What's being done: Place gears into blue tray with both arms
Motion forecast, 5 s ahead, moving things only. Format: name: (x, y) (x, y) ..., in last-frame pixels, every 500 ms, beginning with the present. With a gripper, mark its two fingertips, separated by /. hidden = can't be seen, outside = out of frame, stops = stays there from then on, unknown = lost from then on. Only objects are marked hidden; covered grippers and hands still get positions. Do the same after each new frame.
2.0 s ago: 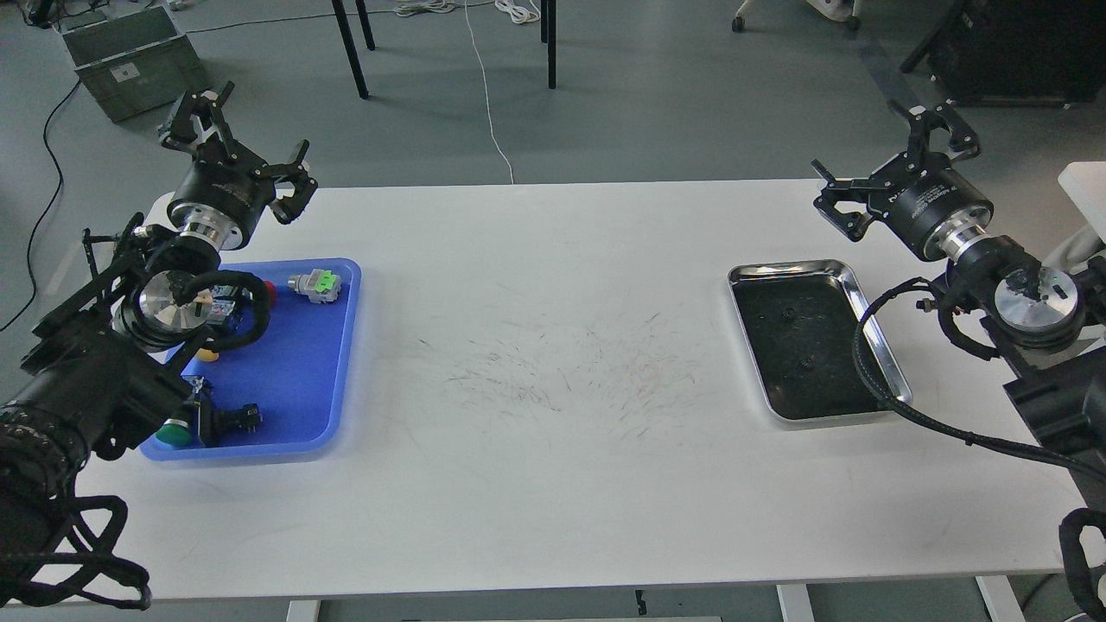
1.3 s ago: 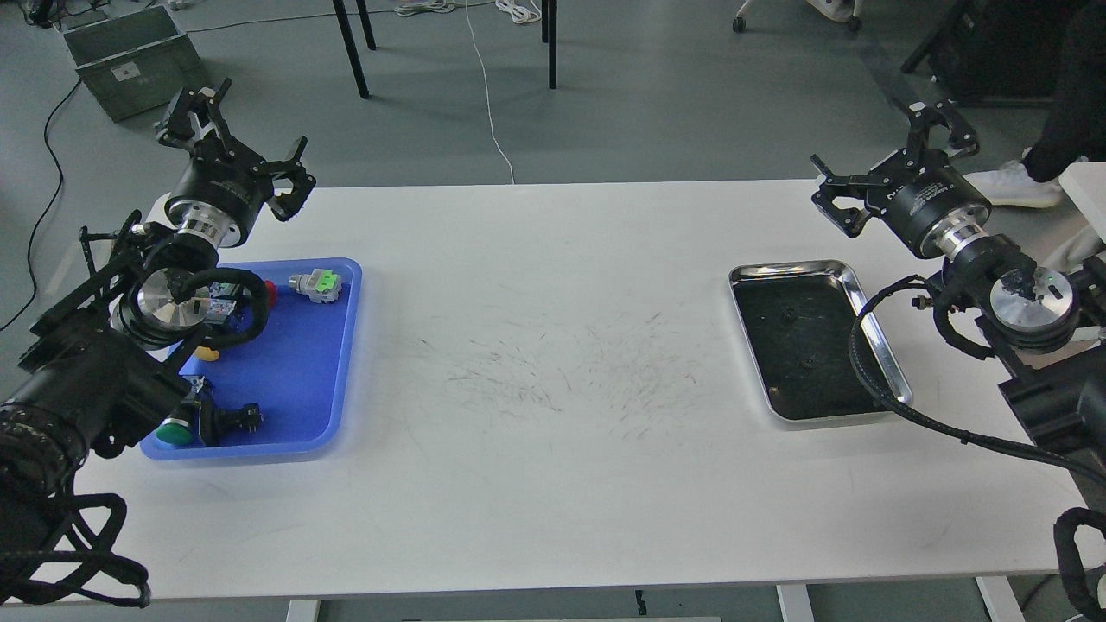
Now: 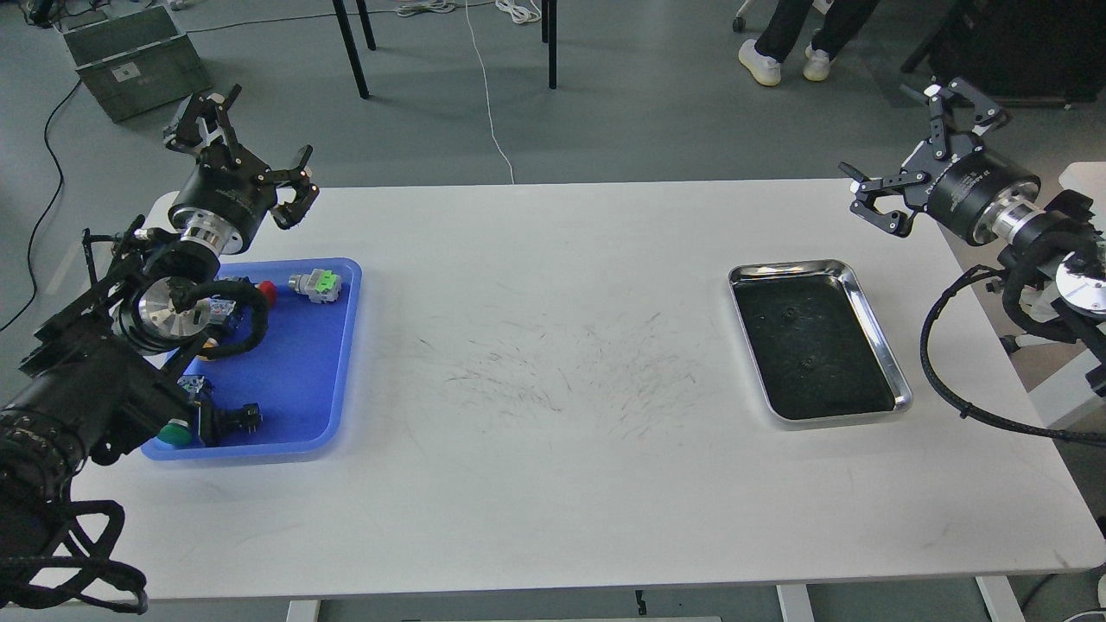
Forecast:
robot's left gripper: (240, 94)/(307, 147) (226, 90)/(294, 144) (193, 82)/(264, 136) stops
robot's right gripper: (908, 88)/(852, 162) (832, 138)/(864, 200) (783, 257)/(848, 273) (764, 300)/(829, 299) (770, 302)/(833, 302) (755, 306)/(815, 307) (758, 314)/(808, 315) (776, 320)/(790, 320) (790, 303)/(791, 303) (713, 208)/(714, 208) (581, 224)/(582, 224)

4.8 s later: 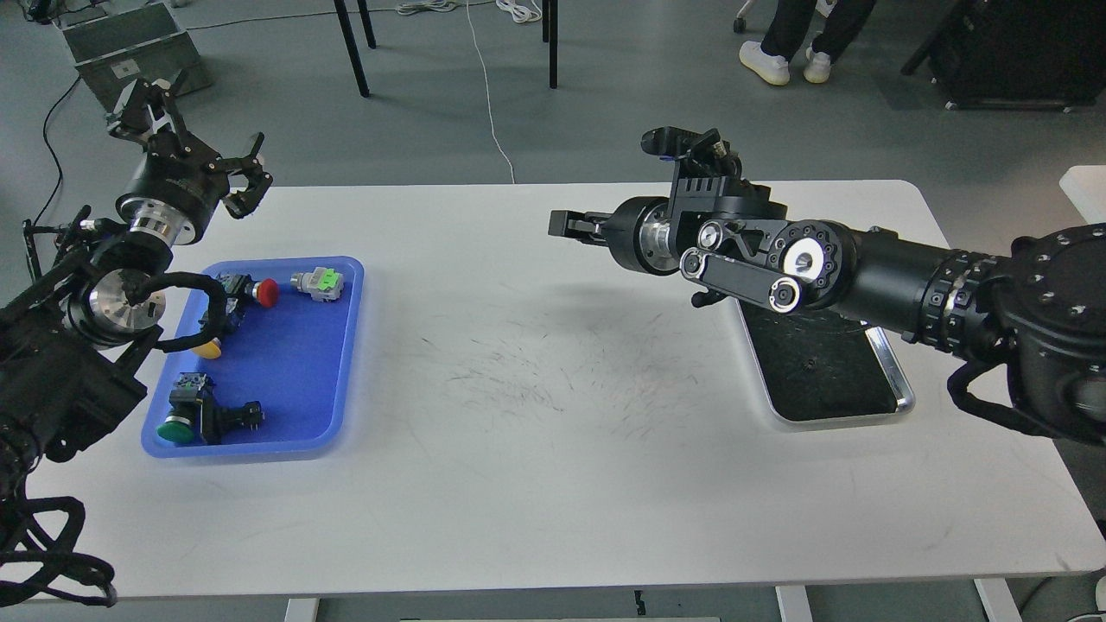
robot's left gripper: (187, 79)/(259, 134) (187, 81)/(259, 136) (186, 84)/(258, 138) (184, 85)/(256, 139) (180, 87)/(252, 141) (190, 69)/(257, 129) (357, 61)/(367, 130) (457, 248)/(414, 258) (477, 348)/(433, 308) (508, 379)/(468, 333) (515, 390)/(481, 355)
robot's right gripper: (576, 227)/(577, 227) (555, 250)/(556, 251) (524, 338)/(530, 340) (510, 345)/(545, 355) (507, 270)/(558, 295) (550, 81)/(571, 147) (838, 56)/(781, 122) (935, 96)/(862, 150) (967, 164)/(890, 209) (967, 172)/(892, 215) (972, 176)/(896, 218)

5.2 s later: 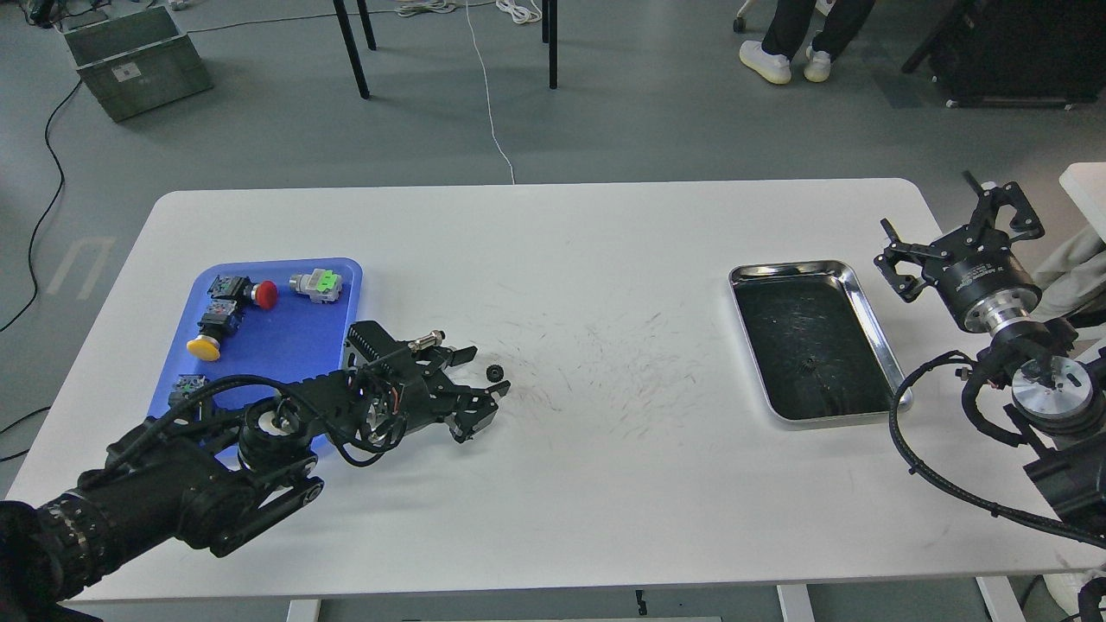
small black gear: (494, 373) (491, 367) (435, 283) hidden hidden (278, 327) stops
robot's left gripper: (508, 384)/(483, 359) (496, 378)/(492, 374) (443, 285)/(438, 281) (282, 267)/(276, 265) (275, 311)/(265, 309) (297, 325)/(262, 320) (311, 266)/(252, 260) (245, 2)/(207, 48) (306, 43)/(330, 114) (301, 82)/(338, 148) (294, 102)/(329, 167)
robot's right gripper: (968, 178)/(893, 221) (960, 181)/(885, 223) (956, 179)/(882, 222) (952, 175)/(878, 218) (953, 178)/(879, 221) (956, 179)/(883, 223) (955, 168)/(881, 213) (929, 128)/(858, 180) (927, 44)/(852, 112) (828, 129)/(854, 188) (791, 308)/(853, 305)

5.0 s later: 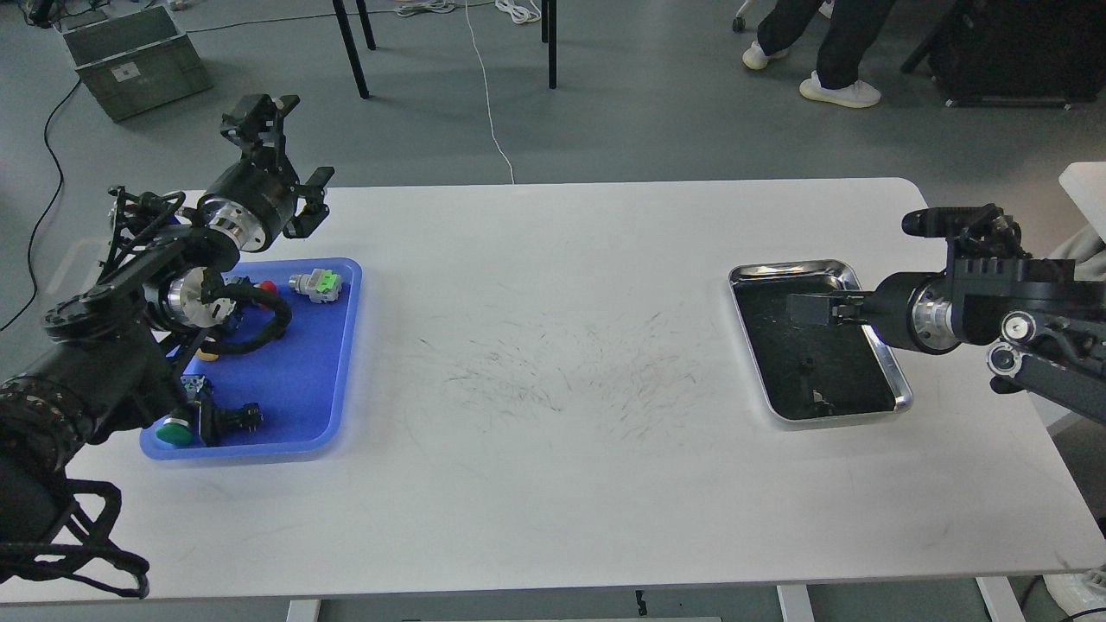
small black gear: (807, 361) hidden hidden hidden hidden hidden hidden hidden hidden (484, 379) (486, 384)
robot's left gripper: (294, 102)/(329, 166) (293, 106)/(328, 170) (293, 116)/(327, 179) (293, 116)/(327, 179) (292, 108)/(326, 172) (273, 100)/(309, 165) (271, 100)/(306, 164) (273, 101)/(309, 165) (270, 101)/(306, 165) (270, 99)/(306, 164) (285, 62)/(312, 131)
robot's right gripper: (794, 305)/(856, 303) (779, 356)/(838, 347) (778, 366)/(811, 360) (793, 370)/(794, 370) (780, 217)/(781, 217) (547, 190)/(548, 190) (510, 301)/(510, 301) (511, 358)/(513, 357) (487, 394)/(522, 386) (489, 281)/(536, 285) (584, 118)/(598, 171)

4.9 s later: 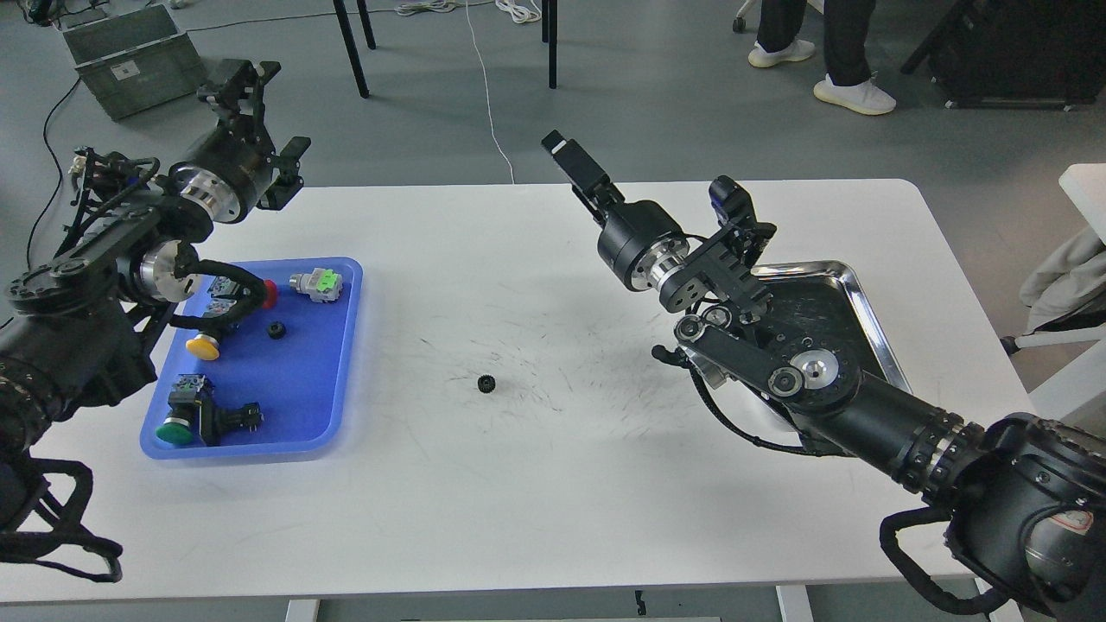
small black gear: (486, 384) (486, 384) (486, 384) (486, 384) (486, 384) (482, 377) (458, 323) hidden (270, 352) (277, 365) (278, 371)
robot's left gripper: (277, 67)/(307, 136) (381, 53)/(374, 120) (481, 219)/(434, 230) (505, 363)/(457, 323) (516, 386)/(479, 352) (488, 377)/(486, 375) (431, 284)/(428, 283) (261, 300)/(258, 300) (275, 349)/(270, 349) (296, 365)/(259, 357) (310, 295)/(253, 282)
robot's right gripper: (556, 136)/(582, 179) (830, 70)/(785, 134) (941, 134)/(874, 183) (943, 155)/(878, 202) (941, 156)/(877, 204) (940, 157)/(876, 204) (938, 148)/(873, 197) (931, 145)/(866, 194) (924, 135)/(859, 186) stops

